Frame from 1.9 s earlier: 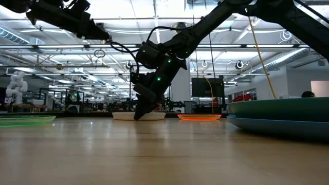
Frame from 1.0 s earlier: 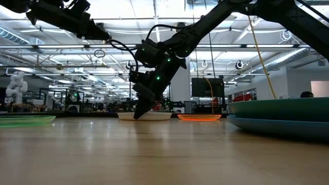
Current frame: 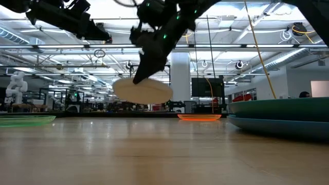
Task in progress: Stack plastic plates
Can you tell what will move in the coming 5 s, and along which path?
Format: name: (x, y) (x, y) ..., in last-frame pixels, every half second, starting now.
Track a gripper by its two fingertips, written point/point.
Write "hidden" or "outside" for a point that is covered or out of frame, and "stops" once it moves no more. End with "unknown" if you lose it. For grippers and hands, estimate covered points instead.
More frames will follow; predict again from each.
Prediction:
beige plate: (142, 91) (154, 69) (199, 34) (266, 30) (305, 47) (314, 77) hidden hidden hidden hidden hidden
robot's right gripper: (136, 80)/(136, 80) (151, 45)/(151, 45) outside outside (304, 23)/(304, 23) (310, 49)/(310, 50) (310, 49)/(310, 51) (264, 46)/(266, 50) (216, 56)/(217, 58) (178, 50)/(180, 51) (167, 56)/(167, 56)

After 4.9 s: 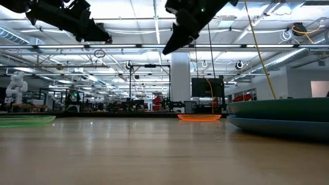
translucent orange plate: (199, 117) (199, 117) (199, 117) (199, 117) (199, 117) (200, 113) (203, 116) (205, 116) (202, 115) (194, 104) (189, 86)
robot's right gripper: (165, 53)/(165, 53) (190, 75)/(190, 75) (206, 94)/(206, 94) (193, 93)/(193, 94) (196, 112)/(198, 112) (199, 120)/(201, 119) (201, 120)/(202, 119) (201, 119)/(201, 119) (197, 112)/(197, 112) (190, 94)/(190, 94) (187, 71)/(187, 71)

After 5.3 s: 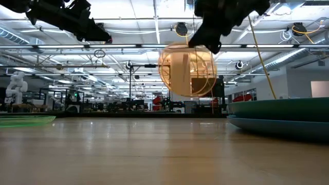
translucent orange plate: (187, 70) (210, 43) (270, 30) (317, 66) (323, 76) (319, 79) (316, 88) (315, 100) hidden hidden hidden
robot's right gripper: (190, 44)/(190, 44) outside outside (321, 19)/(321, 19) (321, 41)/(321, 41) (311, 49)/(312, 51) (312, 51)/(313, 52) (305, 49)/(311, 57) (271, 57)/(279, 65) (245, 70)/(253, 74) (252, 82)/(260, 83)

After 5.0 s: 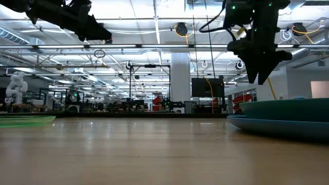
translucent blue plate: (253, 119) (253, 119) (253, 119) (253, 119) (253, 119) (251, 119) (247, 119) (246, 119) (246, 119) (243, 119) (235, 119)
robot's right gripper: (252, 82)/(260, 83) (255, 90)/(263, 90) (265, 108)/(272, 107) (262, 115)/(268, 114) (259, 116)/(266, 114) (258, 115)/(262, 115) (252, 115)/(258, 115) (251, 115)/(256, 115) (249, 121)/(252, 121) (248, 118)/(250, 118) (243, 118)/(244, 118)

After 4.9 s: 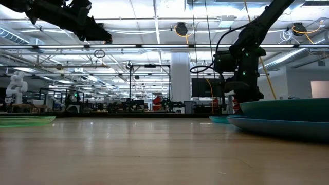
translucent blue plate: (236, 119) (228, 119) (221, 119) (209, 113) (197, 102) (187, 68) (232, 50) (276, 32) (292, 29) (299, 46) (304, 77)
robot's right gripper: (243, 118)/(244, 118) (243, 118)/(243, 118) (233, 116)/(233, 116) (221, 111)/(221, 111) (207, 99)/(207, 99) (195, 76)/(195, 76) (226, 63)/(226, 63) (281, 50)/(281, 50) (281, 40)/(281, 40) (292, 44)/(292, 44) (306, 70)/(306, 70)

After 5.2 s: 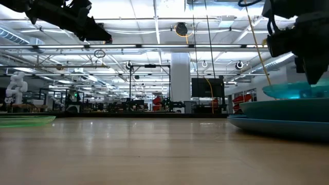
translucent blue plate: (306, 90) (311, 97) hidden hidden hidden hidden hidden hidden hidden hidden hidden
robot's left gripper: (110, 39)/(111, 37) (110, 39)/(111, 37) (110, 39)/(111, 37) (110, 39)/(111, 37) (110, 40)/(111, 37) (102, 55)/(104, 52) (91, 68)/(94, 64) (74, 91)/(75, 87) (47, 110)/(46, 107) (54, 102)/(51, 101) (59, 102)/(51, 101)
robot's right gripper: (313, 81)/(313, 81) (326, 91)/(326, 91) (322, 90)/(322, 91) (326, 90)/(327, 94) (298, 88)/(300, 92) (238, 66)/(239, 69) (214, 31)/(215, 33) (215, 33)/(215, 34) stops

